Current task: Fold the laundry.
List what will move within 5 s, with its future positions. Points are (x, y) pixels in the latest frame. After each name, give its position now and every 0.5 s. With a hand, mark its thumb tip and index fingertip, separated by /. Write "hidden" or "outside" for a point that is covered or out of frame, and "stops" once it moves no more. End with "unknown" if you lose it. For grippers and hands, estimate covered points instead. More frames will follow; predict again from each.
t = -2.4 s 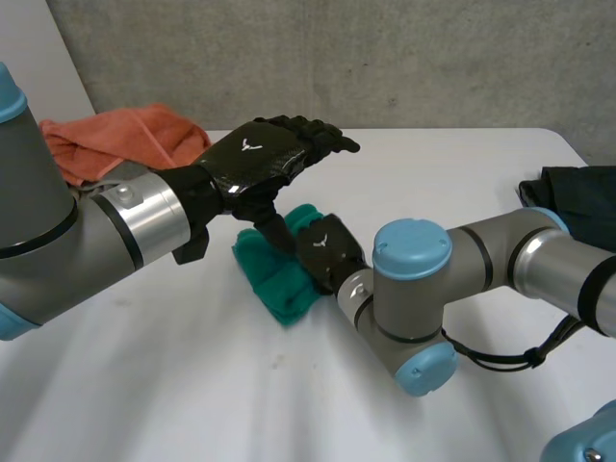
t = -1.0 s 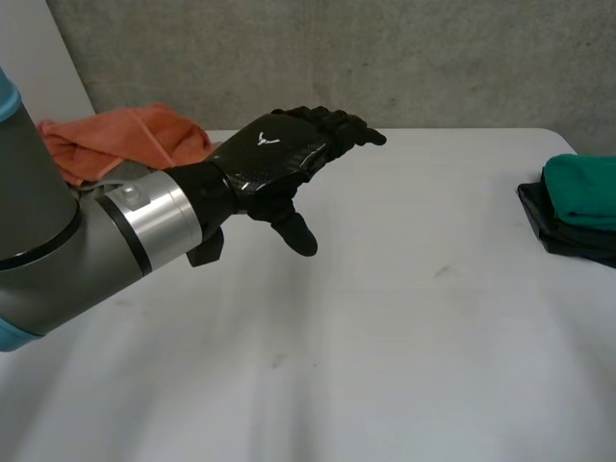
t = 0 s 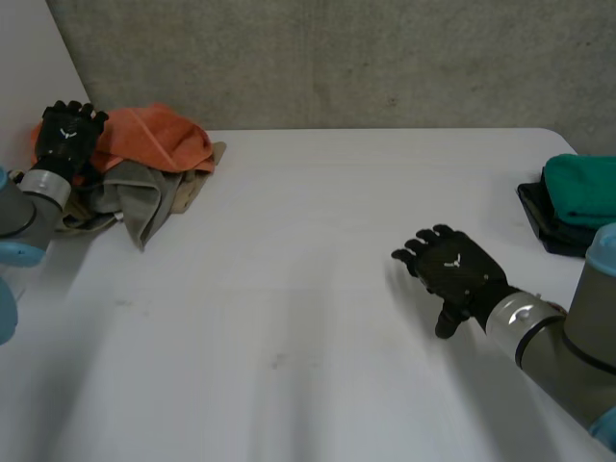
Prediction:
orange towel: (123, 142) (195, 212) (267, 281) (310, 322) (310, 322) (277, 332) (279, 333) (281, 334) (280, 342) (268, 219) (303, 134)
left robot hand: (96, 178)/(104, 117) (205, 222)/(224, 150) (313, 266)/(345, 183) (270, 193)/(297, 108) (219, 231)/(247, 169) (209, 240)/(231, 167) (226, 254)/(244, 196) (243, 268)/(258, 225) (227, 274)/(246, 229) (175, 144)/(183, 106) (167, 24)/(183, 18)
right robot hand: (443, 334)/(394, 254) (459, 316)/(417, 234) (475, 298)/(440, 213) (474, 307)/(439, 220) (401, 333)/(370, 281) (255, 460)/(223, 425) (323, 374)/(280, 320) (391, 287)/(336, 215) (285, 302)/(245, 252) (431, 176)/(395, 135) (443, 98)/(419, 48)

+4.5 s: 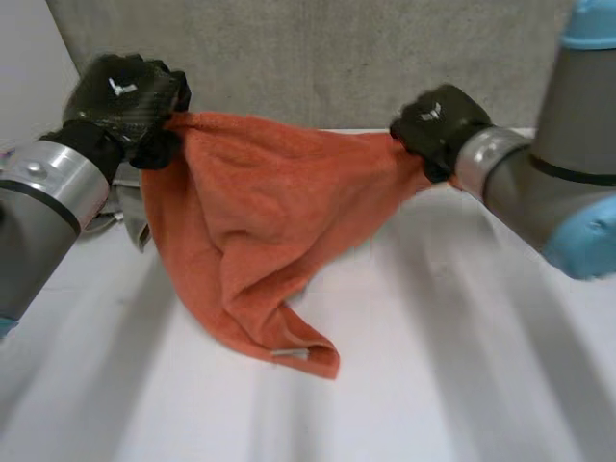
orange towel: (268, 219) (303, 134) (338, 218) (355, 251) (350, 242) (349, 248) (338, 124) (340, 164) (346, 249) (346, 250) (340, 245)
left robot hand: (175, 144)/(183, 106) (167, 24)/(183, 18) (215, 203)/(231, 168) (234, 263)/(264, 208) (227, 239)/(255, 184) (224, 231)/(244, 187) (191, 128)/(202, 90) (192, 223)/(209, 178) (194, 290)/(236, 235) (207, 250)/(243, 221) (163, 246)/(218, 186)
right robot hand: (431, 176)/(395, 135) (443, 98)/(419, 48) (463, 263)/(426, 213) (432, 286)/(379, 231) (425, 235)/(379, 198) (459, 222)/(423, 192) (491, 119)/(470, 84) (480, 206)/(457, 168) (466, 310)/(435, 270) (466, 317)/(432, 275) (502, 285)/(467, 243)

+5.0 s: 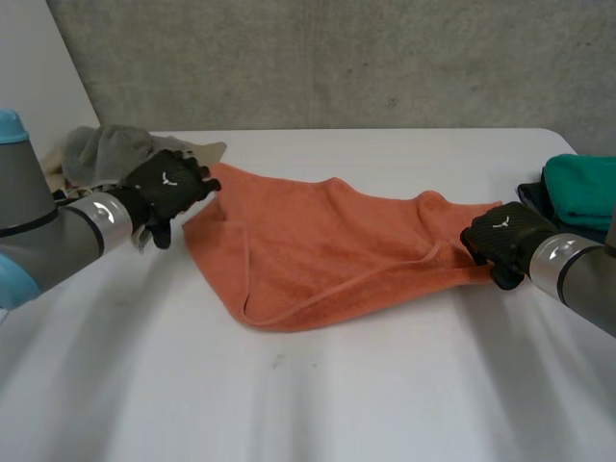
orange towel: (340, 245) (350, 253) (350, 251) (349, 248) (345, 230) (365, 215) (334, 127) (341, 207) (348, 258) (329, 194) (337, 271)
left robot hand: (163, 246)/(218, 186) (220, 263)/(268, 218) (210, 248)/(250, 209) (199, 234)/(232, 200) (131, 175)/(149, 145) (142, 134)/(152, 107) (140, 126)/(145, 98) (144, 182)/(150, 155) (152, 208)/(157, 183) (115, 164)/(119, 135) (65, 177)/(65, 156)
right robot hand: (502, 285)/(467, 243) (489, 319)/(452, 280) (492, 314)/(455, 275) (494, 310)/(458, 269) (526, 252)/(491, 217) (528, 157)/(505, 127) (507, 159)/(485, 124) (495, 227)/(457, 176) (473, 269)/(425, 227) (502, 178)/(476, 149) (614, 149)/(612, 115)

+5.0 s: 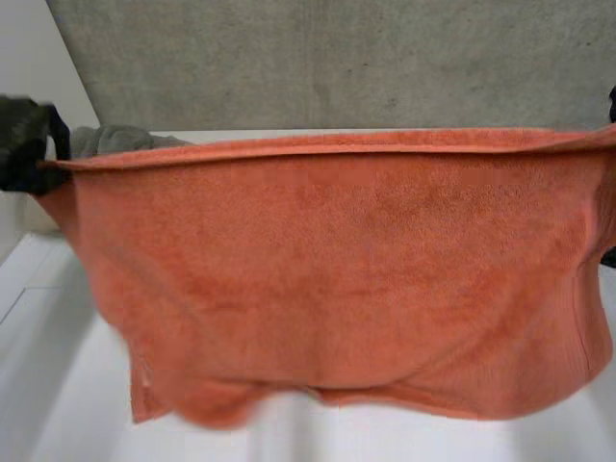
orange towel: (337, 271) (320, 120) (332, 193) (348, 279) (355, 274) (386, 279) (423, 289) (419, 293) (389, 292) (361, 292) (348, 292)
left robot hand: (65, 177)/(65, 156) (71, 79)/(70, 53) (119, 210)/(127, 185) (135, 282)/(152, 253) (169, 250)/(195, 191) (177, 246)/(207, 172) (176, 251)/(210, 167) (190, 256)/(228, 167) (216, 260)/(256, 169) (238, 262)/(280, 170) (249, 256)/(289, 164)
right robot hand: (614, 149)/(612, 115) (594, 67)/(587, 36) (553, 202)/(536, 174) (570, 270)/(550, 243) (543, 254)/(520, 195) outside outside outside outside (440, 285)/(430, 214) (424, 293)/(403, 218)

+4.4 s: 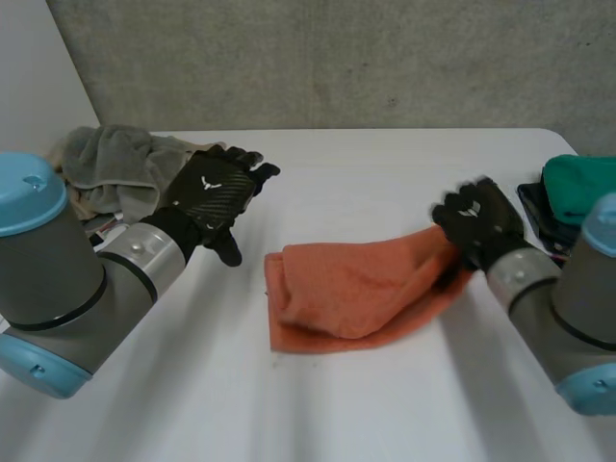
green towel: (586, 192) (586, 192) (586, 192) (586, 192) (586, 192) (586, 192) (586, 192) (586, 192) (587, 200) stops
orange towel: (364, 292) (351, 292) (338, 292) (325, 293) (324, 292) (323, 292) (315, 283) (364, 238) (493, 208) (596, 184) (594, 183)
left robot hand: (236, 263)/(278, 171) (247, 257)/(287, 165) (258, 252)/(296, 158) (269, 246)/(305, 152) (322, 257)/(397, 156) (330, 270)/(409, 168) (329, 273)/(407, 171) (323, 239)/(406, 128) (329, 233)/(411, 119) (336, 220)/(419, 97) (334, 105)/(385, 0)
right robot hand: (443, 283)/(435, 214) (427, 291)/(408, 217) (412, 300)/(382, 221) (397, 308)/(355, 224) (355, 355)/(310, 273) (351, 352)/(311, 276) (346, 326)/(314, 268) (380, 204)/(354, 156) outside outside outside

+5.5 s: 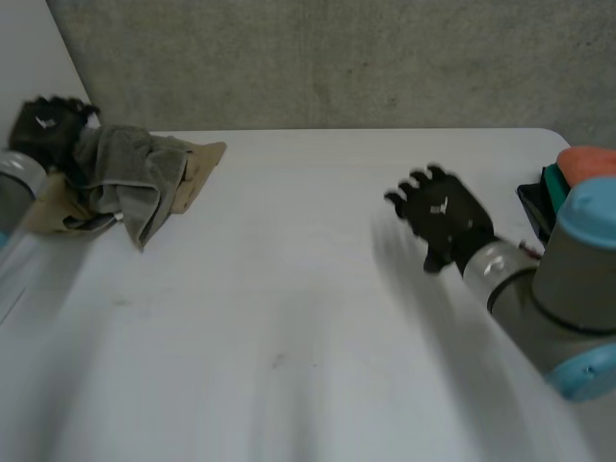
gray towel: (128, 179) (129, 156) (228, 244) (287, 296) (298, 285) (301, 277) (303, 269) (303, 189) (306, 207) (299, 235) (308, 223)
left robot hand: (85, 181)/(97, 112) (119, 162)/(115, 82) (223, 209)/(235, 119) (195, 271)/(219, 179) (151, 346)/(178, 256) (142, 286)/(164, 226) (133, 226)/(150, 195) (155, 160)/(169, 128) (155, 224)/(165, 177) (123, 246)/(131, 204) (119, 189)/(130, 157)
right robot hand: (430, 269)/(387, 196) (448, 313)/(406, 240) (475, 297)/(442, 218) (492, 336)/(458, 255) (470, 247)/(438, 191) (463, 236)/(431, 184) (456, 224)/(423, 178) (466, 171)/(441, 120) (474, 231)/(450, 186) (498, 262)/(470, 219) (526, 203)/(500, 162)

